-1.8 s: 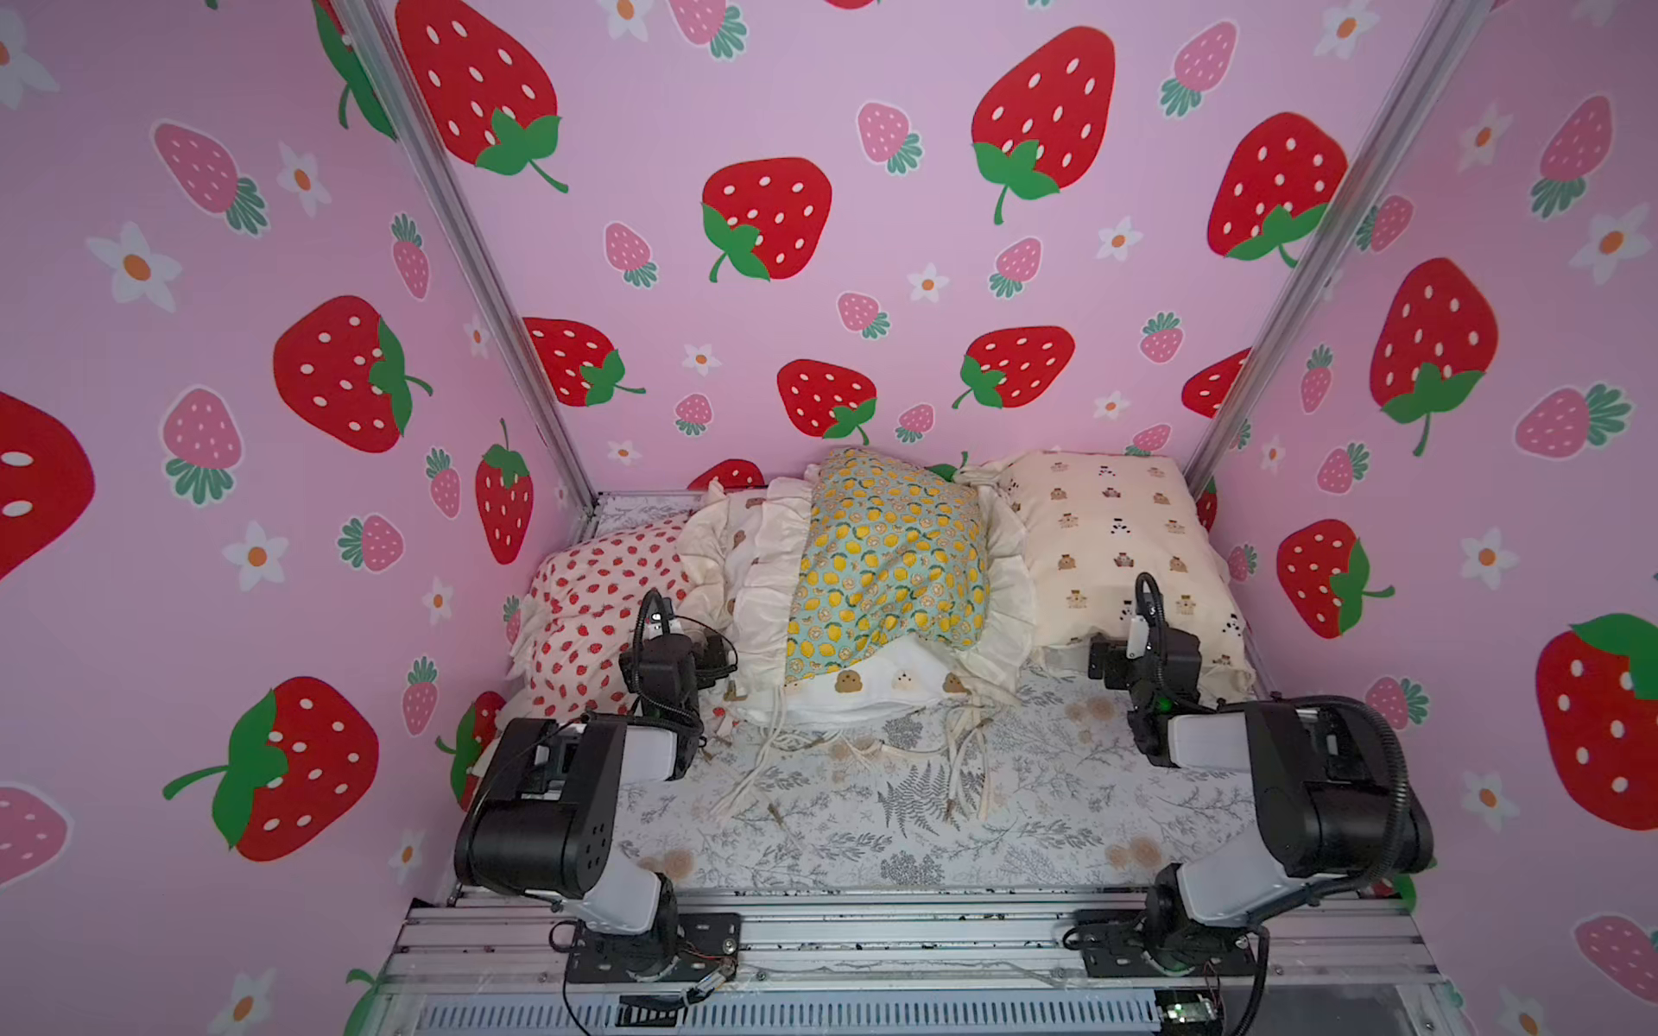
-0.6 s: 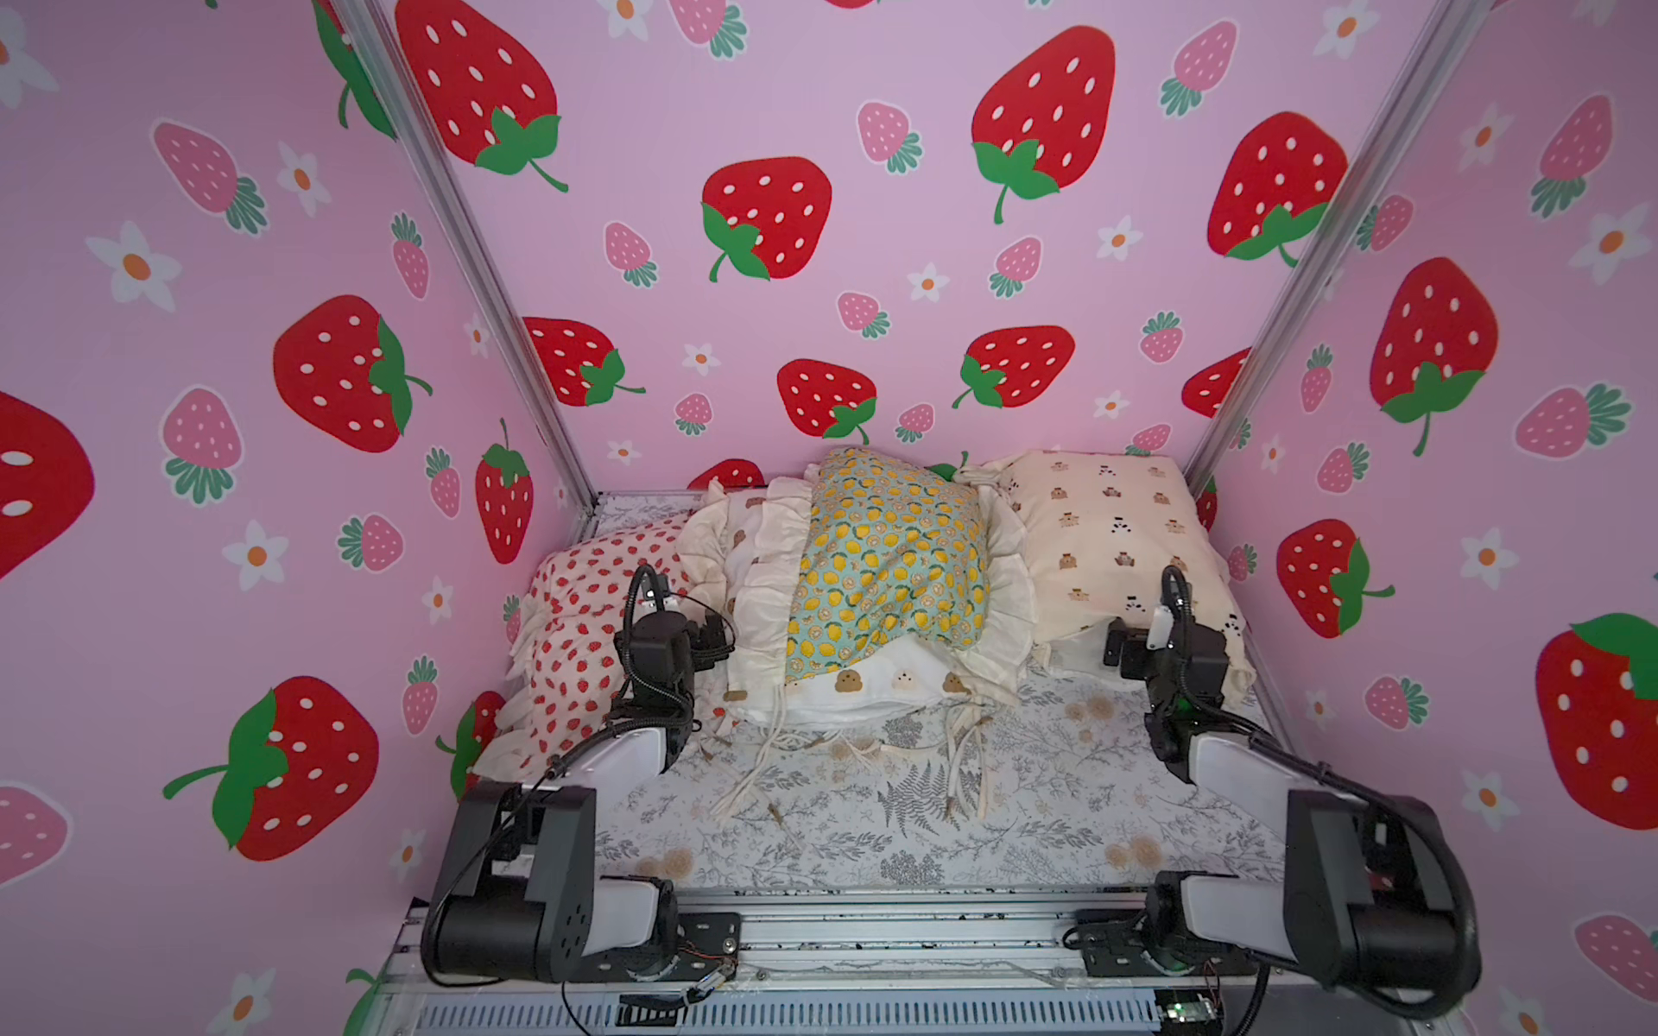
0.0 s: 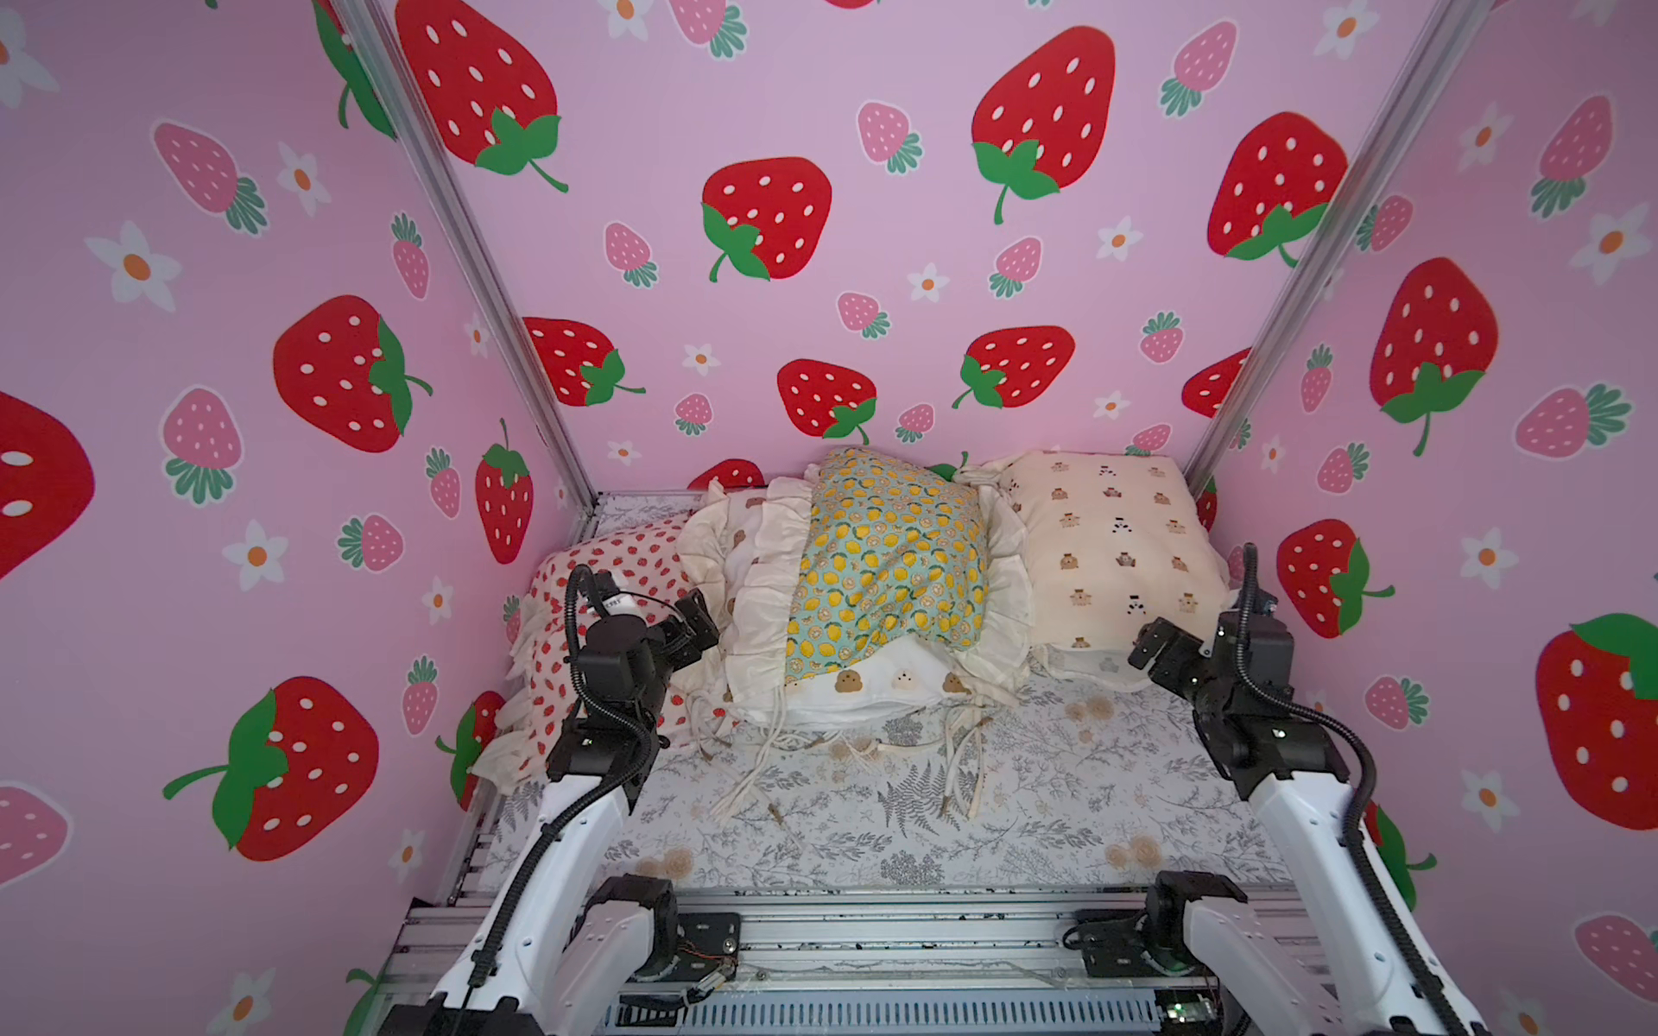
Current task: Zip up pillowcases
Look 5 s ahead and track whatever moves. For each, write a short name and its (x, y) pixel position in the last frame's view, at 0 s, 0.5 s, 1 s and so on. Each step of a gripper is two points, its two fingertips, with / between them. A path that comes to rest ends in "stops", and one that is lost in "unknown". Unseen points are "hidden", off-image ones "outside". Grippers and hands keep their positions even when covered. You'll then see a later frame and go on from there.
cream animal-print pillow: (1109, 559) (1109, 559) (1109, 559) (1109, 560) (1109, 562) (1109, 564) (1109, 566) (1098, 572) (1069, 584) stops
robot's left gripper: (642, 622)/(699, 594) (853, 633)/(912, 638) (987, 644)/(1036, 655) (994, 628)/(1030, 637) (922, 601)/(951, 603) (926, 603)/(954, 605) (940, 596)/(968, 597) (950, 551)/(988, 554) (941, 589)/(981, 611) (957, 580)/(991, 615) (1010, 566)/(1028, 600)
robot's right gripper: (1146, 630)/(1211, 667) (1103, 654)/(1164, 689) (1103, 659)/(1166, 692) (1107, 655)/(1171, 688) (1055, 596)/(1118, 611) (1048, 613)/(1083, 618) (1082, 582)/(1084, 583) (1099, 530)/(1101, 530) (1036, 530)/(1038, 530) (1035, 547)/(1037, 547) (1037, 554)/(1039, 553)

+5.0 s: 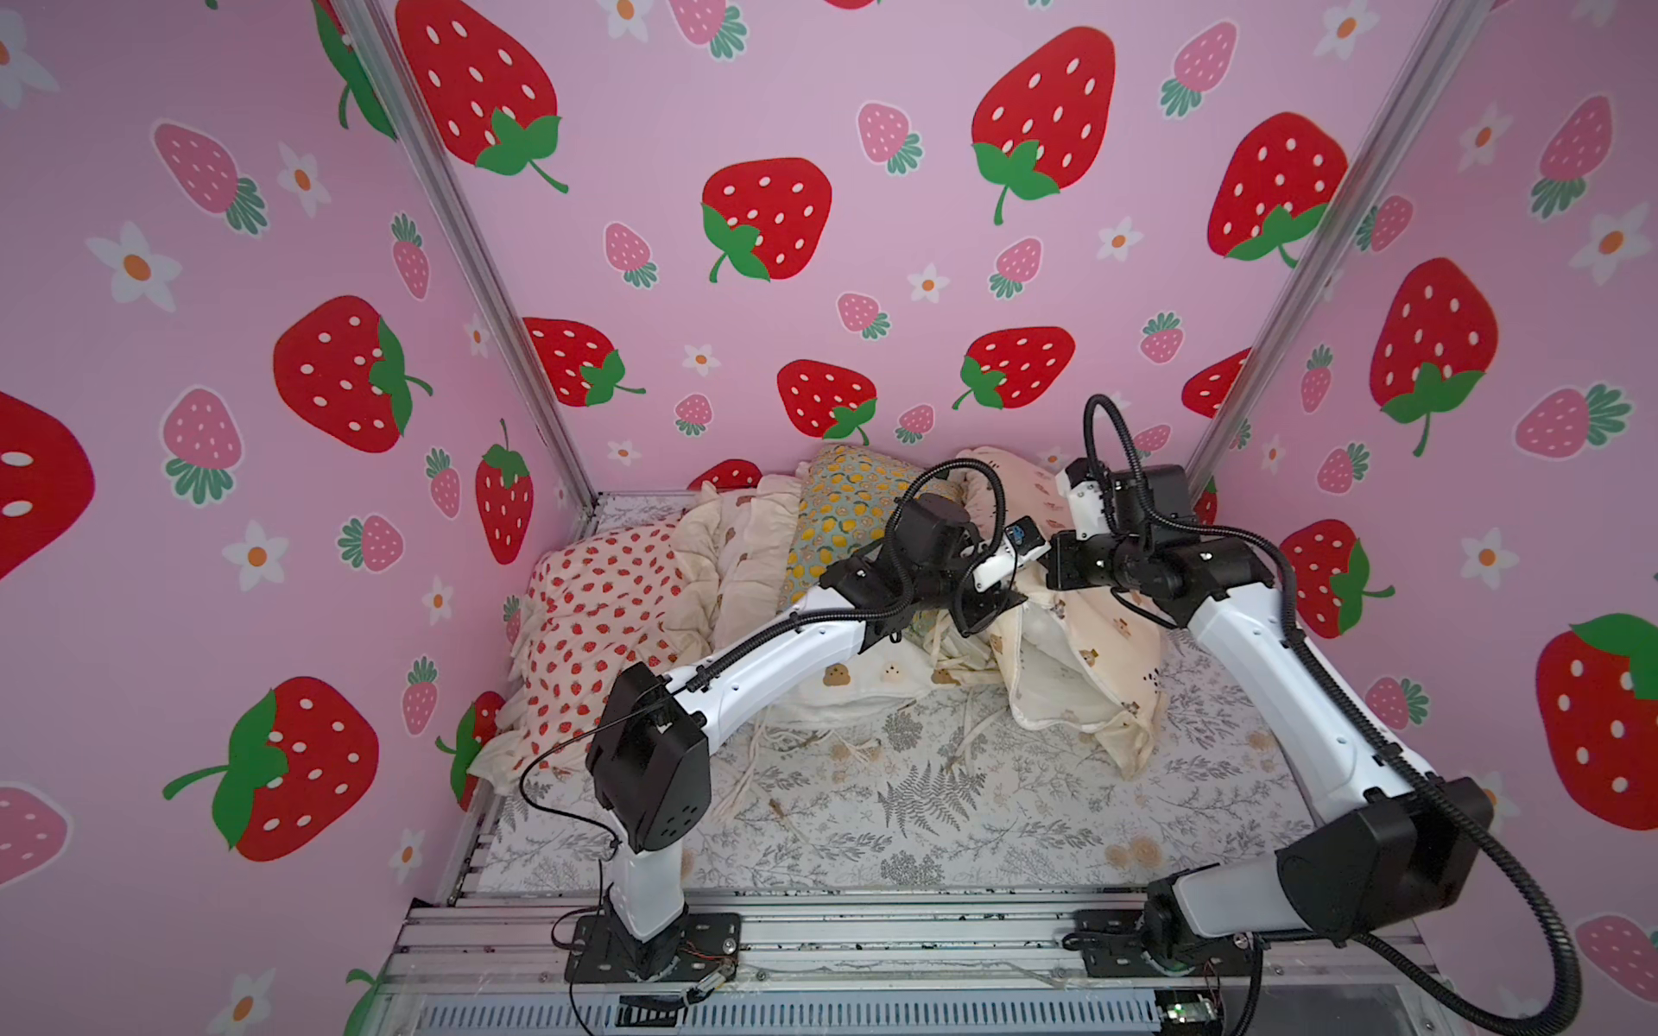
robot's left gripper: (1012, 569)/(1028, 600) (1008, 586)/(1017, 610) (1016, 603)/(1017, 606) (1031, 614)/(1033, 617) (1041, 616)/(1043, 618) stops
robot's right gripper: (1037, 554)/(1039, 554) (1040, 559)/(1042, 559) (1039, 563)/(1042, 563) (1074, 572)/(1116, 575) (1062, 653)/(1090, 665) (1054, 633)/(1073, 644) (1052, 636)/(1066, 645) (1055, 634)/(1066, 639) (1058, 634)/(1064, 636) (1066, 632)/(1067, 633) (1075, 642)/(1077, 642)

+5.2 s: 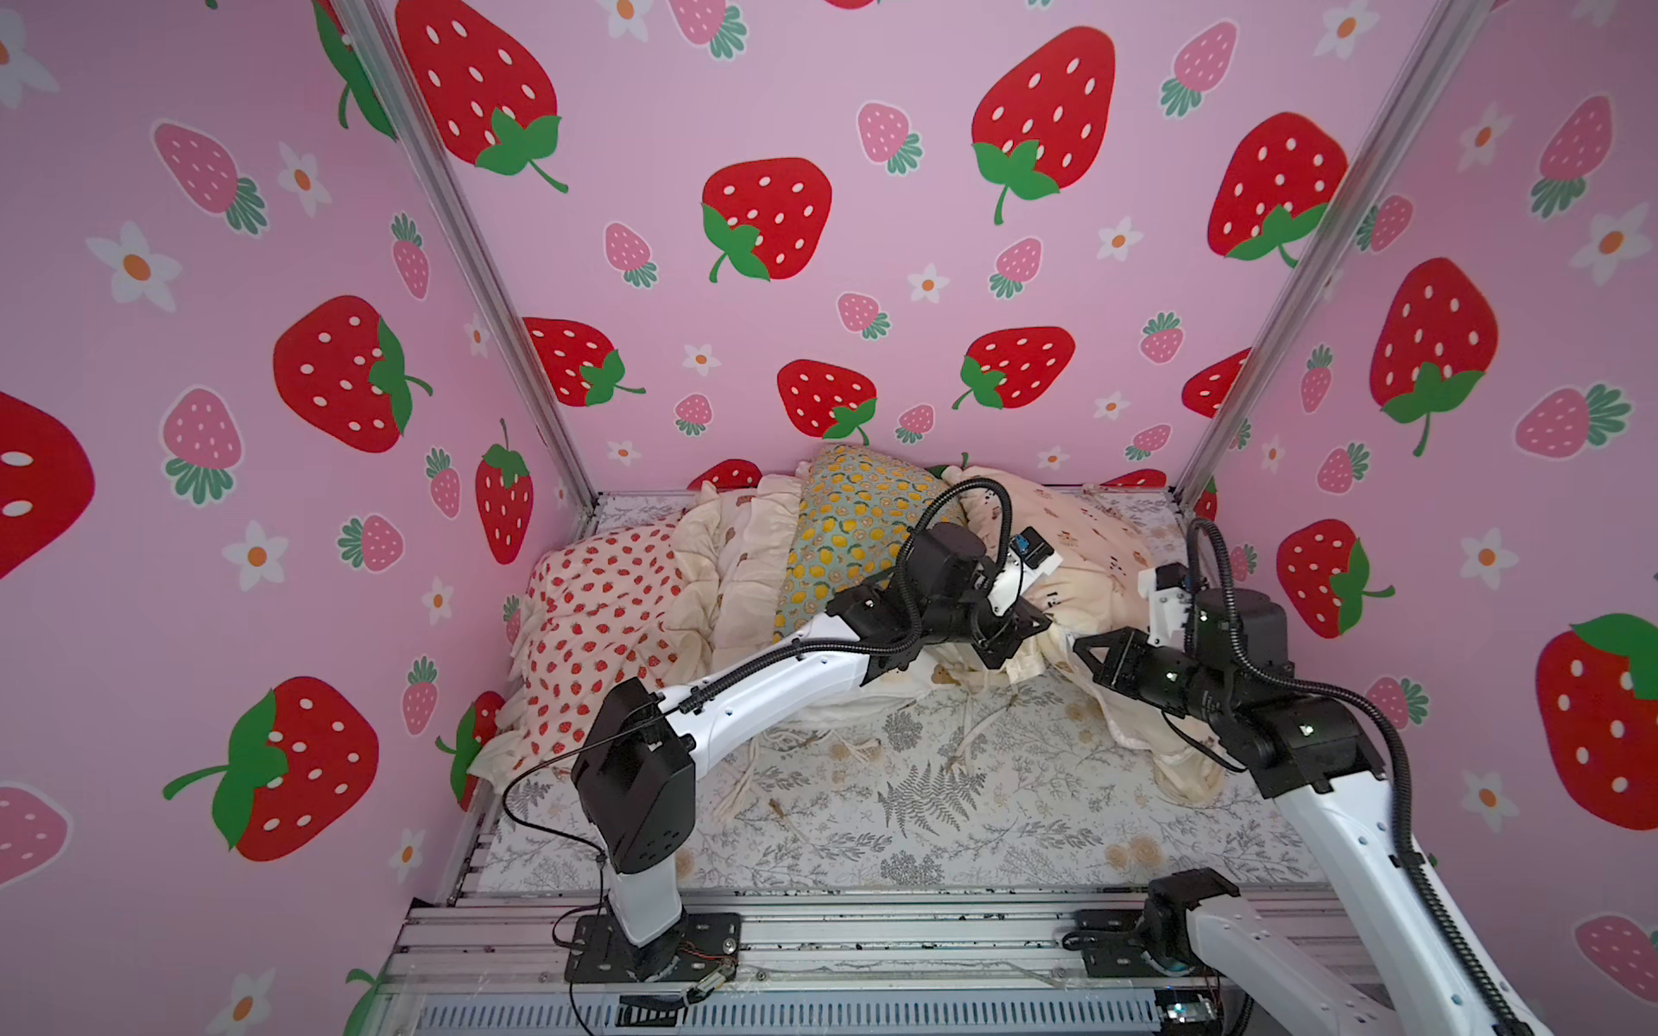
cream animal-print pillow: (1091, 606) (1093, 606) (1093, 603) (1093, 603) (1093, 603) (1093, 603) (1093, 603) (1093, 603) (1086, 602) (1074, 597) (1060, 591)
robot's left gripper: (1048, 621)/(1050, 623) (1053, 609)/(1055, 611) (1057, 605)/(1059, 607) (1061, 609)/(1064, 611) (1064, 613)/(1066, 615) (1063, 612)/(1066, 614) (1062, 615)/(1065, 617) (1057, 615)/(1060, 617) (1047, 605)/(1049, 608) (976, 536)/(979, 537) (947, 520)/(950, 520)
robot's right gripper: (1078, 645)/(1079, 646) (1075, 637)/(1077, 638) (1076, 634)/(1088, 639) (1066, 629)/(1080, 638) (1063, 621)/(1074, 629) (1066, 618)/(1074, 623) (1071, 621)/(1074, 622) (1077, 631)/(1078, 632) (1090, 655)/(1092, 656) (1120, 691)/(1123, 692) (1154, 722)/(1155, 723)

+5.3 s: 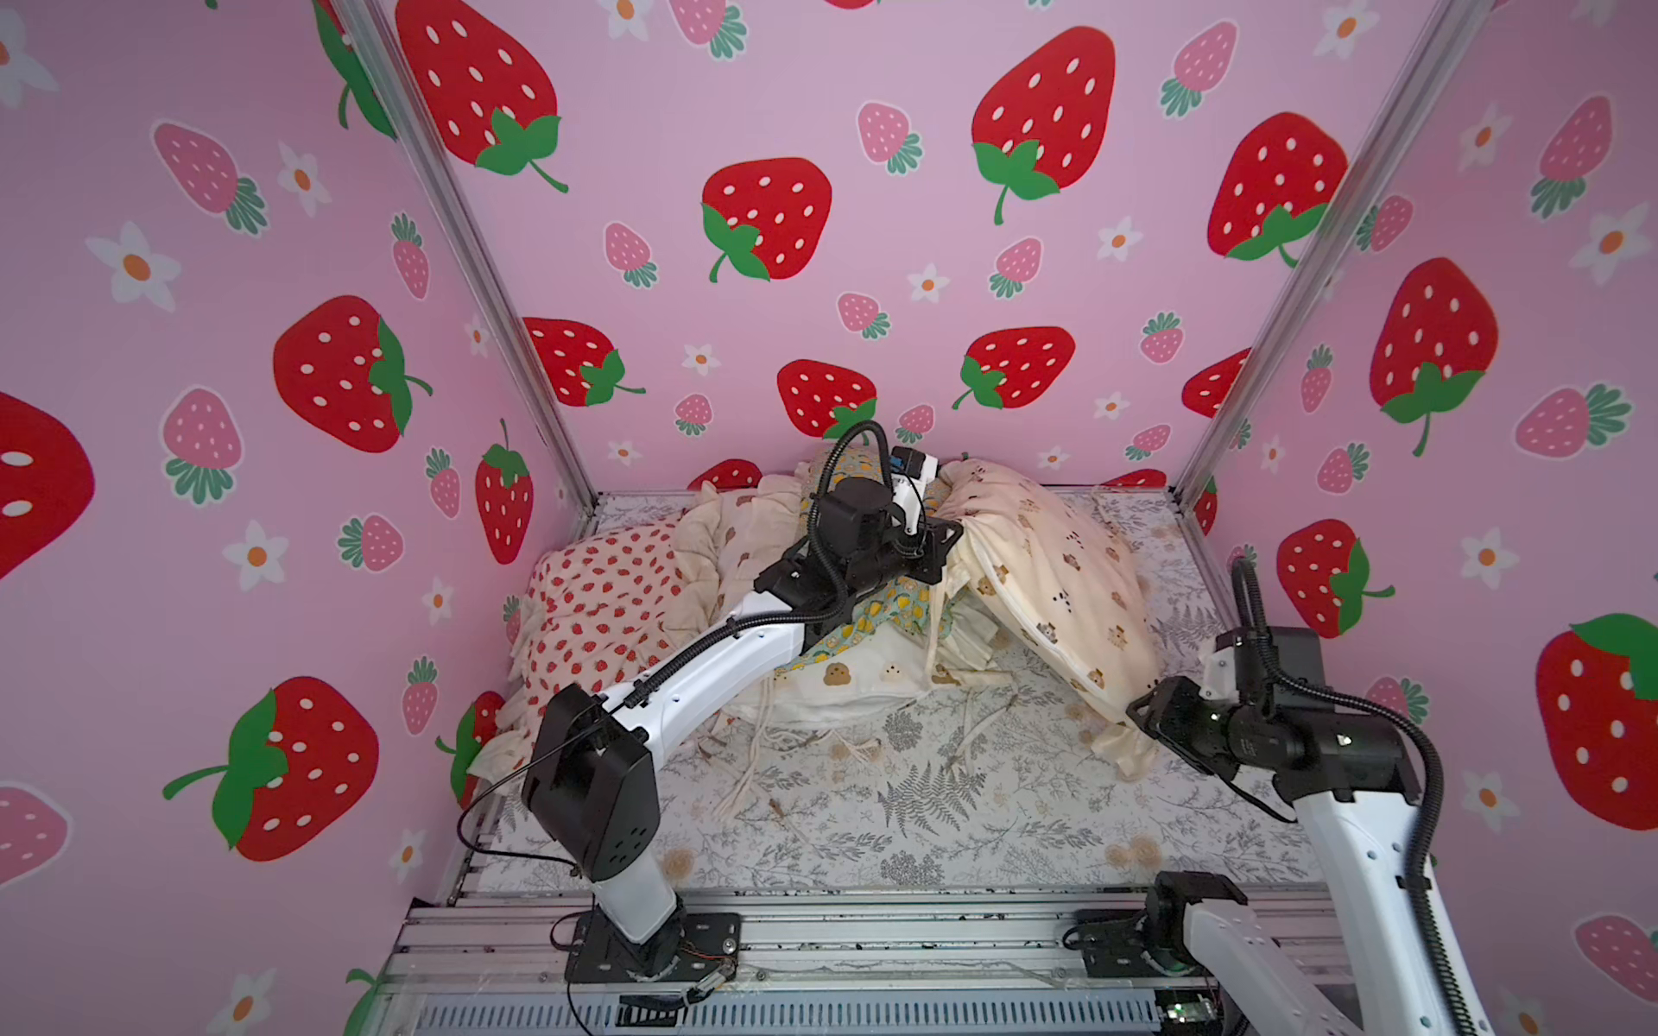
cream animal-print pillow: (1052, 588) (1059, 594) (1068, 596) (1082, 586) (1093, 578) stops
robot's left gripper: (961, 528)/(964, 529) (987, 553)/(990, 554) (1016, 578)/(1018, 579) (1077, 637)/(1085, 641) (1021, 605)/(1060, 624) (840, 577)/(884, 577) (784, 616)/(822, 606) (826, 602)/(826, 602) (834, 536)/(834, 536) (834, 524)/(834, 524) (801, 500)/(801, 500)
robot's right gripper: (1129, 710)/(1158, 730) (1068, 688)/(1110, 717) (1062, 660)/(1102, 692) (1137, 649)/(1174, 686) (1127, 645)/(1183, 687) (1037, 649)/(1099, 669) (1009, 649)/(1070, 664) (979, 640)/(1038, 650) (940, 640)/(982, 634) (920, 641)/(951, 632) (959, 587)/(966, 585)

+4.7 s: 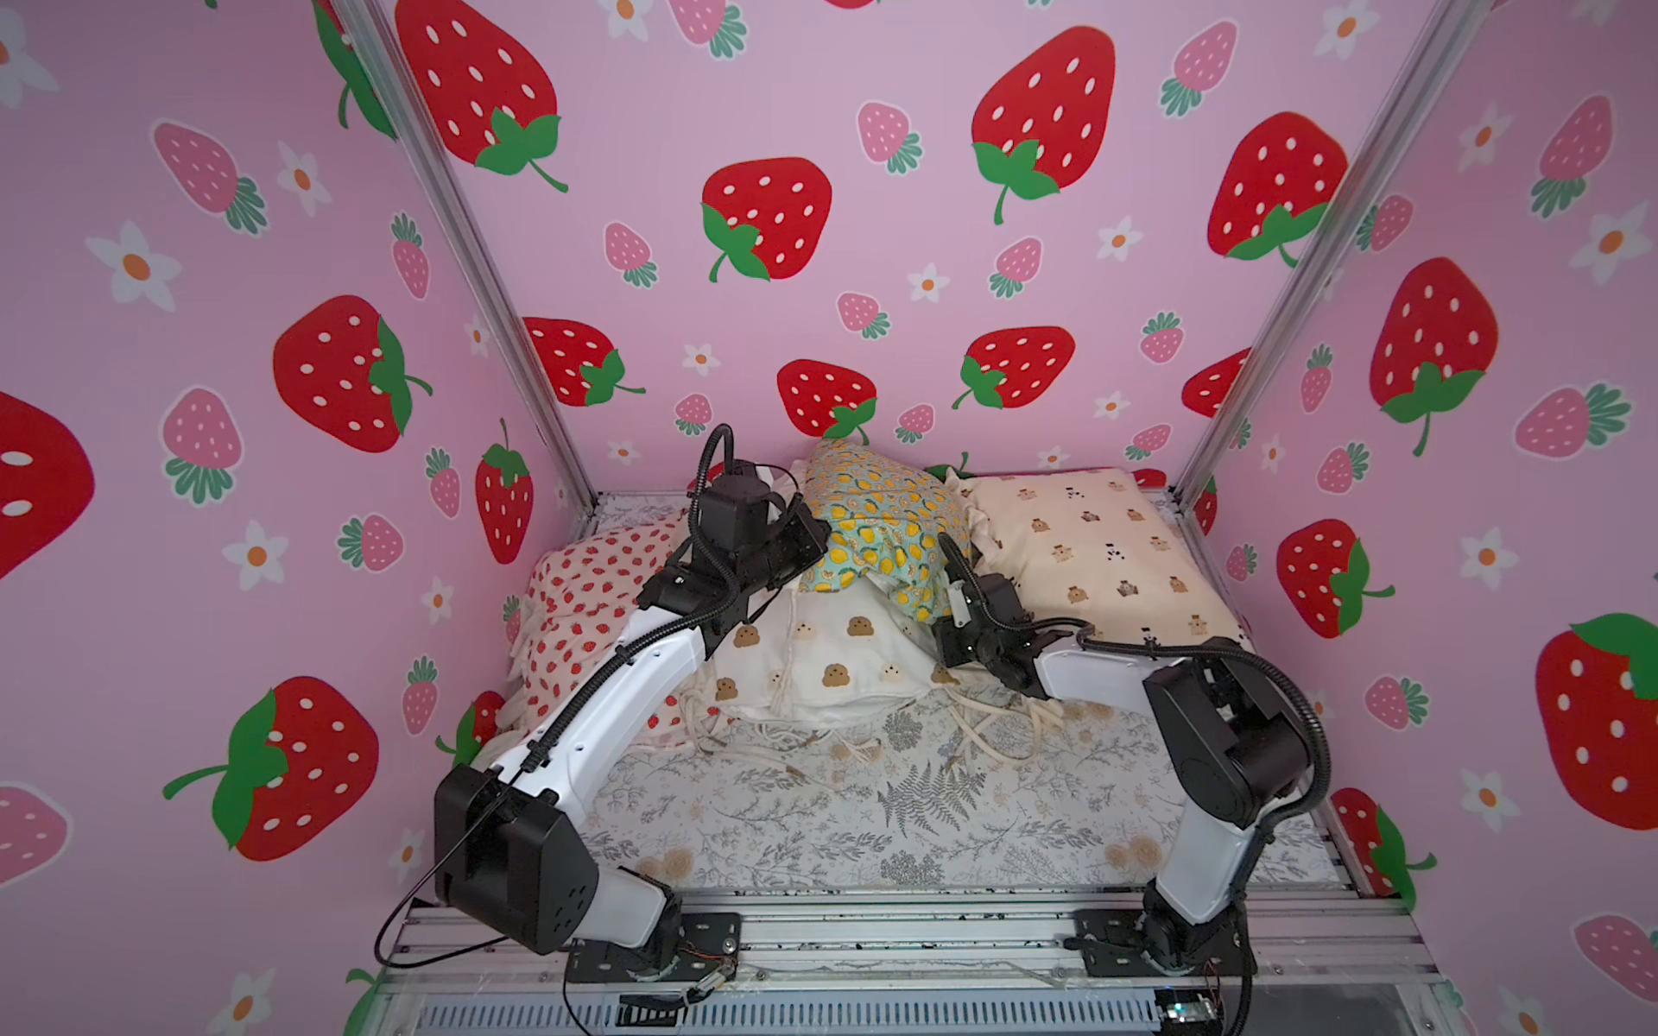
lemon-print pillow: (881, 526) (873, 508) (922, 531) (925, 567) (927, 580) (927, 580) (927, 580) (933, 567) (939, 560) (949, 570) (951, 572)
robot's left gripper: (828, 526)/(828, 526) (776, 488)/(776, 488) (823, 541)/(823, 540) (817, 609)/(848, 592) (853, 676)/(897, 689) (838, 701)/(883, 721) (847, 689)/(861, 695) (848, 666)/(848, 666) (841, 602)/(841, 602) (873, 564)/(873, 564) (877, 559)/(877, 559)
robot's right gripper: (933, 629)/(950, 625) (993, 546)/(999, 545) (1072, 507)/(1077, 507) (1057, 527)/(1060, 528) (1052, 523)/(1054, 524) (1053, 522)/(1055, 523) (1056, 521)/(1059, 522) (1066, 519)/(1068, 520) (1060, 514)/(1073, 519) (1050, 529)/(1104, 545) (984, 576)/(1026, 575)

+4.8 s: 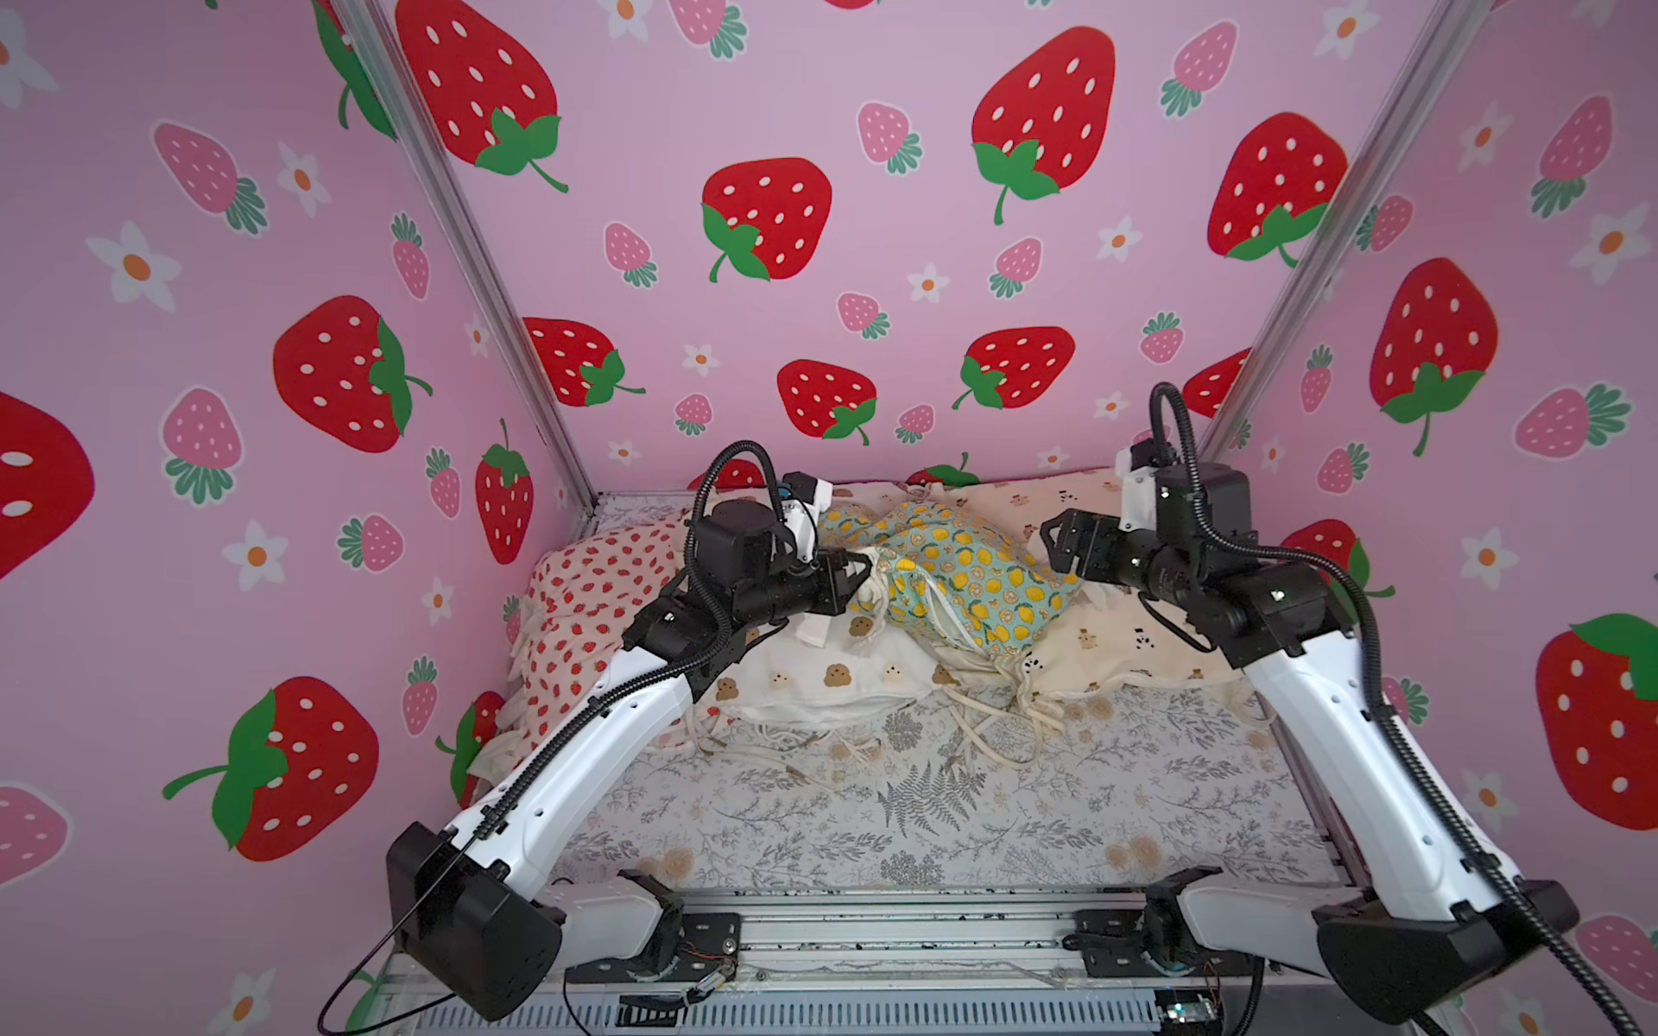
lemon-print pillow: (951, 572) (951, 571) (951, 570) (951, 570) (951, 570) (951, 570) (951, 570) (951, 570) (945, 567) (933, 564) (911, 560)
robot's left gripper: (875, 564)/(875, 564) (878, 557)/(878, 557) (878, 561)/(878, 561) (878, 560)/(878, 560) (880, 561)/(880, 561) (881, 562)/(881, 562) (882, 561)/(882, 561) (881, 559)/(881, 559) (867, 558)/(867, 558) (829, 544)/(829, 544) (781, 506)/(781, 506)
robot's right gripper: (1041, 529)/(1102, 539) (926, 609)/(952, 605) (901, 595)/(928, 593) (905, 587)/(927, 587) (911, 584)/(924, 583) (911, 578)/(922, 578) (913, 571)/(919, 571) (922, 572)/(924, 572) (920, 589)/(921, 589) (934, 609)/(936, 609) (968, 626)/(970, 626)

